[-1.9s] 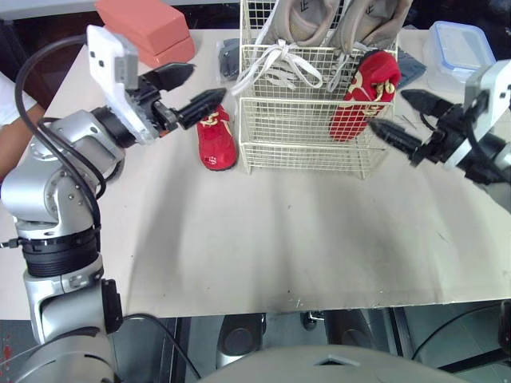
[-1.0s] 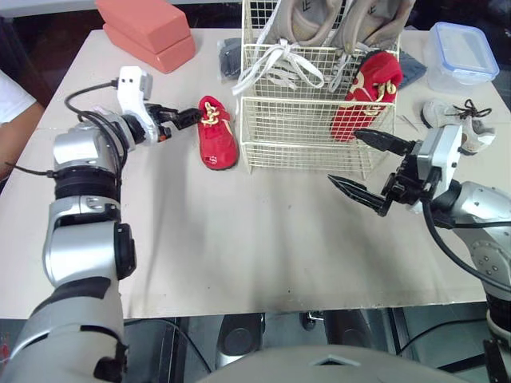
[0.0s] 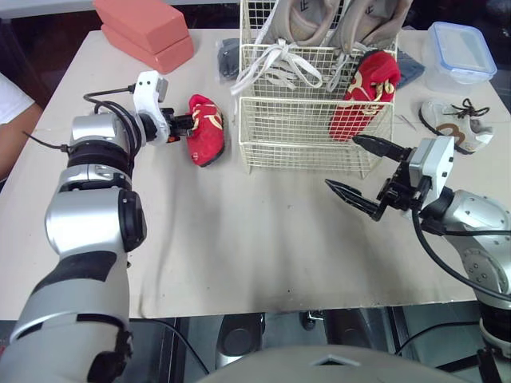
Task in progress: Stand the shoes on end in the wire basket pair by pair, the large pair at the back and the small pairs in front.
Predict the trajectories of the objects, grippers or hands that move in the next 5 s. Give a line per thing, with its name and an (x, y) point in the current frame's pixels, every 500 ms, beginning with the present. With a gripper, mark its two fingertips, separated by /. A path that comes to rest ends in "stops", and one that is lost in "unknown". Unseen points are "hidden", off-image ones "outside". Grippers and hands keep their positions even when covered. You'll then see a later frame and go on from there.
small red shoe with yellow laces: (205, 130) (192, 45) (230, 13) (261, 32) (279, 48) (286, 63) (291, 79) (292, 83) (289, 83) (283, 83) (283, 83)
small white and brown shoe: hidden hidden (103, 145) (108, 143) (112, 141) (113, 140) (113, 140) (113, 140) (110, 143) (104, 146) (104, 146)
left gripper: (194, 120)/(200, 122) (167, 34)/(172, 35) (193, 0)/(198, 0) (230, 6)/(236, 6) (258, 31)/(264, 33) (261, 48)/(276, 58) (257, 67)/(290, 88) (253, 71)/(292, 93) (262, 82)/(292, 113) (277, 110)/(296, 153) (280, 114)/(300, 158)
right gripper: (351, 138)/(324, 180) (366, 108)/(333, 152) (375, 94)/(338, 135) (383, 90)/(343, 129) (384, 92)/(345, 129) (388, 94)/(348, 130) (393, 95)/(352, 129) (419, 95)/(377, 124) (473, 110)/(437, 124) (494, 134)/(470, 137) (489, 137)/(465, 139)

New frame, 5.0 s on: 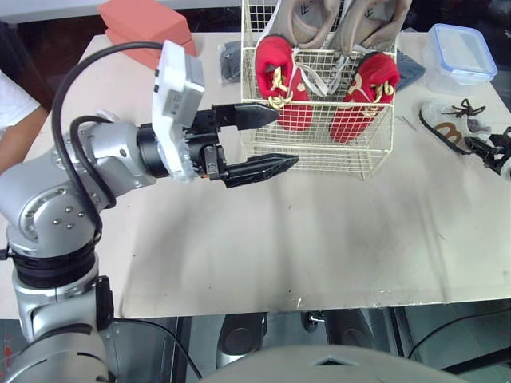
small white and brown shoe: (456, 127) (458, 110) (463, 67) (356, 135) (301, 168) (287, 172) (295, 158) (303, 140) (307, 136) (369, 94) (383, 121)
left gripper: (280, 114)/(300, 158) (282, 112)/(301, 157) (268, 109)/(287, 152) (240, 108)/(256, 147) (245, 133)/(257, 169) (267, 167)/(276, 196) (274, 159)/(284, 173) (283, 146)/(293, 157) (283, 135)/(300, 159) (271, 132)/(288, 166) (277, 121)/(295, 162)
right gripper: (489, 137)/(465, 139) (482, 122)/(477, 124) (490, 64)/(486, 68) (403, 123)/(403, 128) (350, 152)/(352, 156) (330, 150)/(330, 167) (340, 125)/(334, 170) (332, 132)/(321, 148) (327, 139)/(324, 143) (391, 103)/(387, 107) (403, 125)/(398, 129)

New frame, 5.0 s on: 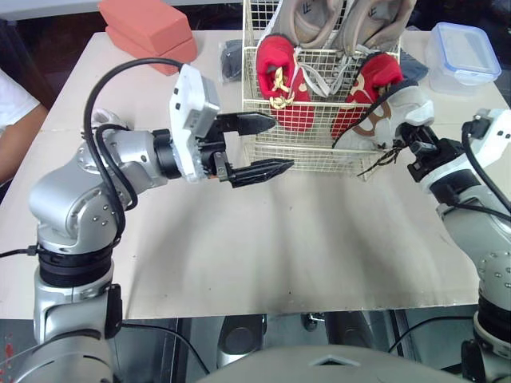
small white and brown shoe: (383, 121) (377, 125) (372, 127) stops
small white and brown shoe: (104, 146) (104, 146) (104, 146) (104, 146) (104, 146) (104, 146) (102, 147) (101, 148) (100, 150) (97, 152) (141, 98)
left gripper: (277, 121)/(295, 162) (278, 119)/(297, 161) (272, 120)/(291, 161) (226, 101)/(250, 133) (86, 105)/(121, 112) (77, 121)/(112, 120) (88, 122)/(113, 123) (93, 126)/(117, 131) (106, 134)/(111, 136) (101, 136)/(106, 137) (126, 74)/(133, 75)
right gripper: (403, 125)/(398, 129) (391, 128)/(385, 134) (419, 132)/(386, 143) (394, 146)/(366, 183) (331, 164)/(314, 211) (321, 164)/(303, 210) (323, 162)/(304, 208) (323, 162)/(303, 207) (319, 163)/(300, 208) (319, 160)/(299, 207) (345, 138)/(320, 181)

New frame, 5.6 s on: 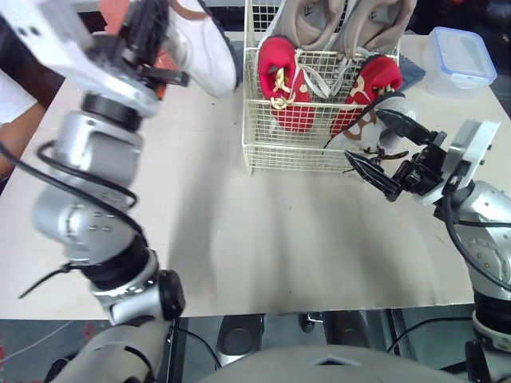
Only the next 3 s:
small white and brown shoe: (193, 34) (221, 60) (258, 82) (260, 99) (262, 116) stops
left gripper: (157, 0)/(165, 0) (211, 41)/(220, 43) (250, 74)/(265, 78) (257, 97)/(269, 102) (264, 119)/(273, 125) (248, 130)/(278, 149) (211, 165)/(244, 184)
right gripper: (375, 112)/(344, 151) (382, 114)/(349, 151) (378, 117)/(345, 154) (377, 125)/(347, 161) (376, 133)/(348, 168) (380, 137)/(350, 171) (391, 170)/(366, 203)

